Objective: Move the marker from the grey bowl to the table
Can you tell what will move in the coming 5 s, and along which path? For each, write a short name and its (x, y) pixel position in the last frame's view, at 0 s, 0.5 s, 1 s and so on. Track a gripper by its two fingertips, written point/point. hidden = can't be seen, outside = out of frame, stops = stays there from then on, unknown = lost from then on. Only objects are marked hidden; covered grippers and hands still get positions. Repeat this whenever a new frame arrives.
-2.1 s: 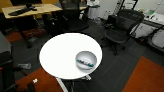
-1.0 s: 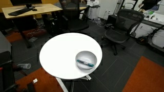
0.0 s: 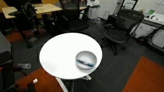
gripper: (39, 34)/(39, 25) (58, 37)/(59, 27) (71, 44)/(73, 34) (78, 52)/(80, 43) (80, 58)/(83, 49) (85, 60)/(87, 51) (85, 64)/(88, 55) (86, 66)/(89, 57) (87, 67)/(90, 58) (88, 66)/(89, 61) (88, 65)/(88, 63)

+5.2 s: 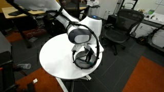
teal marker: (86, 62) (83, 52) (79, 43) (71, 40) (65, 43) (63, 48) (63, 51) (63, 51) (63, 52) stops
gripper: (88, 64)/(89, 62) (88, 53)/(88, 52) (82, 44)/(82, 42) (75, 40)/(75, 39) (68, 43)/(67, 41) (67, 47)/(66, 46) (68, 51)/(67, 50) (66, 52)/(66, 50) (66, 52)/(66, 46) (68, 45)/(66, 39) (67, 37)/(65, 31)

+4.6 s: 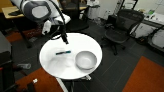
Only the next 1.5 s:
gripper: (68, 43)/(66, 37) (66, 35)/(63, 29) (61, 28)/(56, 22) (59, 26)/(54, 21)

